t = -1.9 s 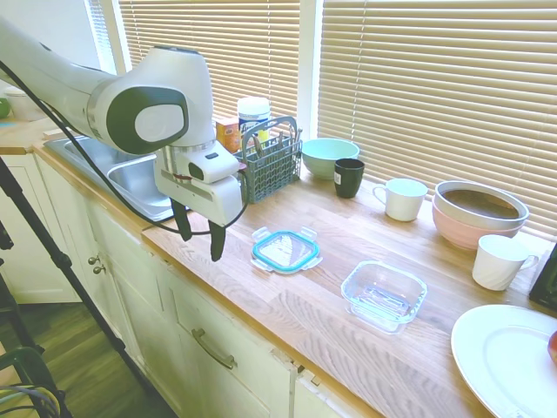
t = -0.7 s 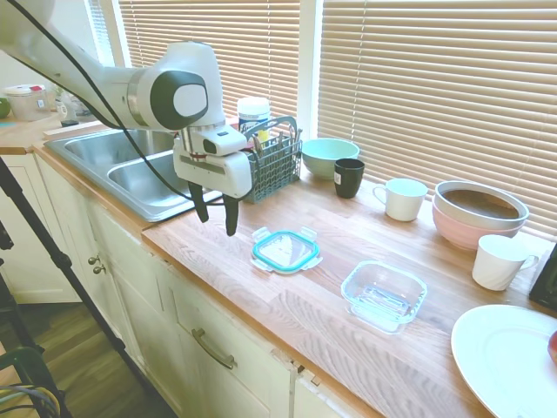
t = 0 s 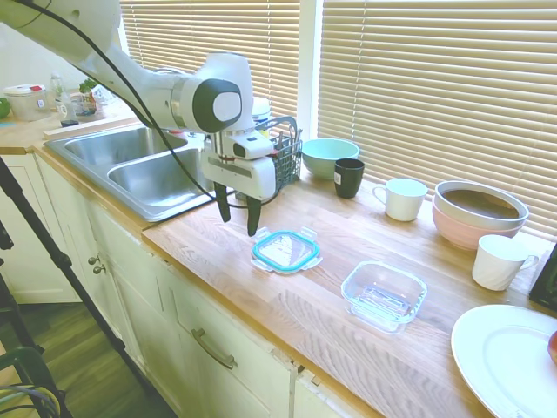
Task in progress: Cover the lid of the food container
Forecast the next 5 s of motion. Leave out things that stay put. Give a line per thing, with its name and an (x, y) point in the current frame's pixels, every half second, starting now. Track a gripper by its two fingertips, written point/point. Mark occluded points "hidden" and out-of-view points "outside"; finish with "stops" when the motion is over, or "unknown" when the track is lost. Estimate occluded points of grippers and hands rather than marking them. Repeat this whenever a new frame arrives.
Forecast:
gripper: (252, 231)/(229, 219) (257, 233)/(236, 223) (268, 236)/(248, 231) (274, 237)/(255, 235) (276, 235)/(258, 234) (277, 234)/(258, 234) (272, 237)/(259, 237) (268, 240)/(261, 240) (266, 240)/(265, 240) (265, 237)/(265, 237) (258, 227)/(258, 227)

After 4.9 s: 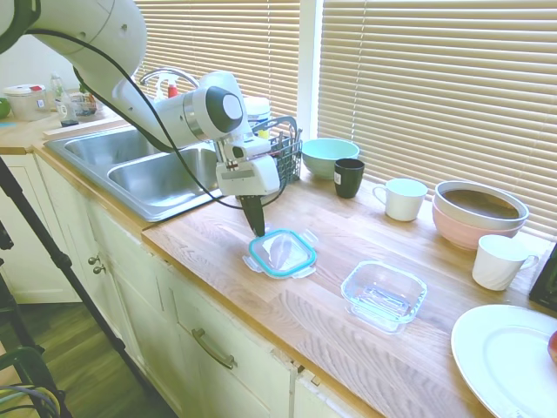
clear lid with teal rim: (282, 253) (271, 240) (260, 228) (247, 215) (240, 205) (241, 203) (245, 206) (267, 211) (289, 217) (300, 227) (311, 237)
gripper: (260, 230)/(260, 230) (251, 212)/(251, 212) (245, 195)/(245, 195) (238, 185)/(238, 185) (233, 173)/(233, 173) (237, 171)/(237, 171) (241, 173)/(241, 173) (261, 172)/(261, 172) (286, 180)/(286, 180) (298, 201)/(298, 201) (311, 207)/(311, 207)

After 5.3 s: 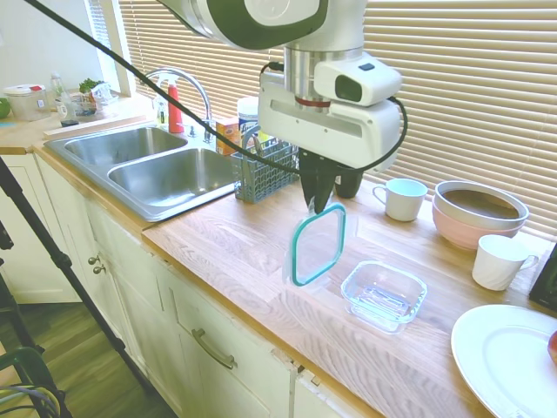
clear lid with teal rim: (319, 244) (329, 249) (328, 246) (335, 238) (340, 239) (341, 238) (342, 238) (339, 233) (343, 238) (349, 244) (355, 244)
gripper: (319, 207)/(319, 207) (330, 210)/(330, 210) (328, 207)/(328, 207) (338, 200)/(338, 200) (342, 202)/(342, 202) (342, 201)/(342, 201) (344, 202)/(344, 202) (339, 195)/(339, 195) (346, 201)/(346, 201) (355, 211)/(355, 211) (366, 210)/(366, 210)

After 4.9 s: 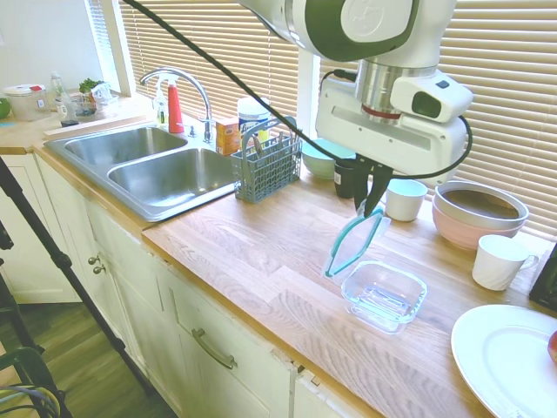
clear lid with teal rim: (354, 243) (358, 249) (366, 252) (371, 258) (375, 265) (378, 272) (380, 278) (378, 281) (382, 286) (381, 284) (378, 280)
gripper: (365, 210)/(365, 210) (371, 220)/(371, 220) (382, 222)/(382, 222) (398, 230)/(398, 230) (403, 248)/(403, 248) (410, 264)/(410, 264) (417, 282)/(417, 282) (416, 294)/(416, 294) (423, 304)/(423, 304) (415, 303)/(415, 303) (409, 303)/(409, 303)

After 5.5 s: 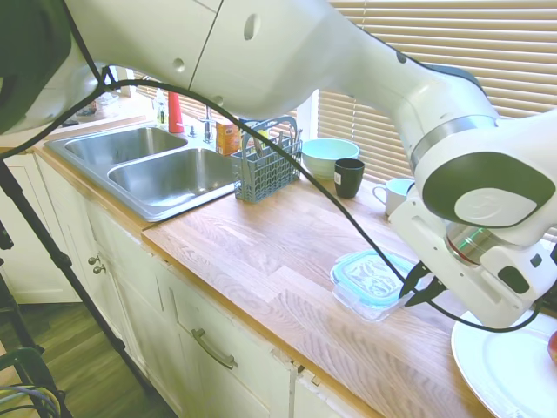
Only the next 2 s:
clear lid with teal rim: (375, 277) (366, 269) (350, 257) stops
clear glass food container: (375, 286) (365, 277) (349, 265) stops
gripper: (406, 299)/(406, 299) (396, 289)/(387, 278) (366, 273)/(354, 257) (378, 271)/(351, 234) (360, 246)/(330, 213)

